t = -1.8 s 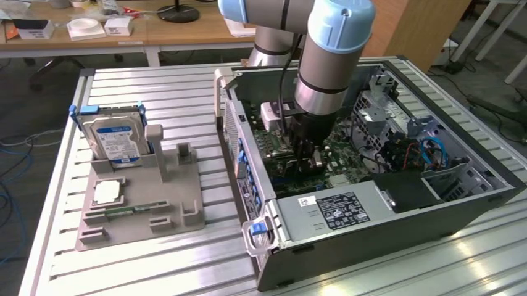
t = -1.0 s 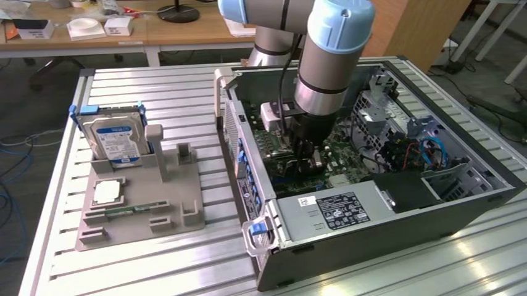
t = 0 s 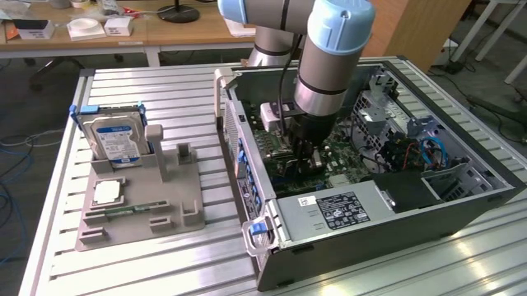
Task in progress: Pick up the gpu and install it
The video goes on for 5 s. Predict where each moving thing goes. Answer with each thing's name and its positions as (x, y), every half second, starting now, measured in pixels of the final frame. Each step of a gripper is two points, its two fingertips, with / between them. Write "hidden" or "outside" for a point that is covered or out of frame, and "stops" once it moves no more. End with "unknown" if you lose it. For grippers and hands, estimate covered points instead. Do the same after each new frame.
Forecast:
black robot gripper: (300, 174)/(296, 163) (301, 172)/(297, 160) (302, 168)/(299, 157) (303, 164)/(300, 152) (304, 160)/(301, 149) (306, 159)/(302, 147) (305, 157)/(303, 149) (305, 155)/(303, 151) (305, 155)/(303, 151) (301, 155)/(300, 152) (296, 156)/(295, 152)

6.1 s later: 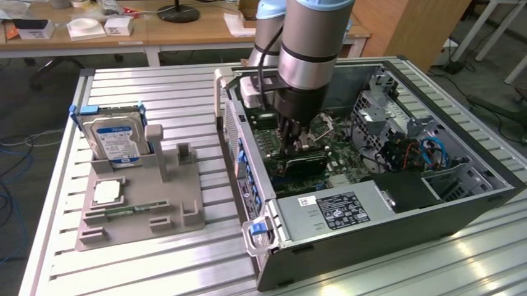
black robot gripper: (284, 157)/(283, 154) (280, 157)/(279, 154) (276, 158)/(275, 154) (271, 157)/(271, 154) (268, 156)/(267, 152) (265, 154)/(264, 150) (266, 153)/(266, 150) (265, 151)/(265, 148) (262, 148)/(261, 145) stops

